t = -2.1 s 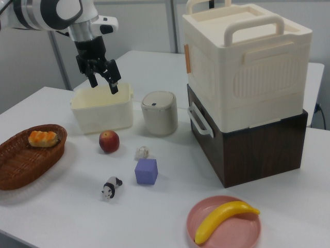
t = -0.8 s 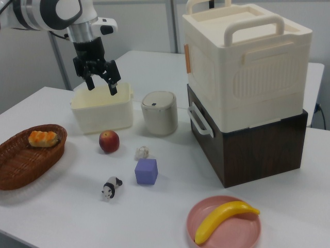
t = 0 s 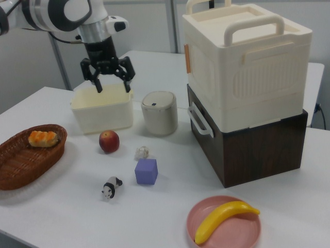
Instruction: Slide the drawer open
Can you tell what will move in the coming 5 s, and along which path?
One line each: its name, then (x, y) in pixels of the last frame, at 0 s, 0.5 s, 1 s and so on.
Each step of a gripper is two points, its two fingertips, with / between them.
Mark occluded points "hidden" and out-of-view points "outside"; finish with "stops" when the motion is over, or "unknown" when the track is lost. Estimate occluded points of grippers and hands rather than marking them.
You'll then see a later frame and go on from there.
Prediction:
gripper: (127, 92)/(101, 92) (164, 93)/(139, 100) (179, 98)/(154, 107) (186, 109)/(162, 118) (192, 116)/(167, 125) (197, 116)/(173, 125) (199, 118)/(175, 127) (200, 118)/(176, 127) stops

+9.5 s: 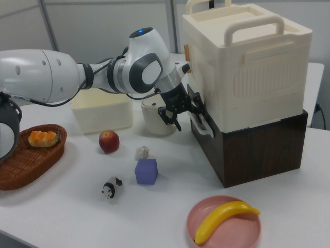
gripper: (201, 122)/(182, 130) (201, 122)/(182, 130) (201, 122)/(183, 130) (201, 120)/(183, 127) (200, 120)/(185, 126) (201, 120)/(186, 127) (200, 122)/(188, 127) (199, 122)/(189, 127) (197, 123)/(192, 125) stops

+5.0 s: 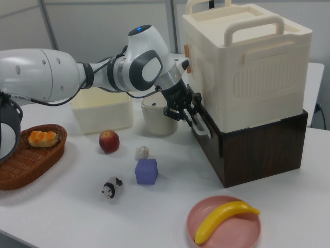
wooden drawer with white handle: (228, 119) (228, 119) (227, 119) (224, 120) (220, 120) (215, 121) (211, 122) (206, 123) (202, 124) (200, 124) (198, 125)
gripper: (196, 124)/(193, 125) (196, 124)/(193, 125) (196, 124)/(192, 125) (193, 124)/(189, 126) (188, 125)/(184, 127) (183, 126)/(179, 128) (179, 128)/(176, 129) (172, 130)/(168, 131) (169, 131)/(165, 132) (166, 131)/(162, 132) (165, 131)/(162, 132)

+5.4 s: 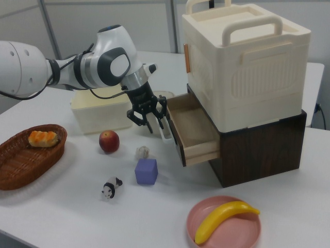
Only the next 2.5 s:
gripper: (163, 128)/(154, 132) (166, 124)/(143, 133) (154, 114)/(130, 123) (128, 102)/(105, 109) (123, 99)/(102, 97) (120, 97)/(99, 90)

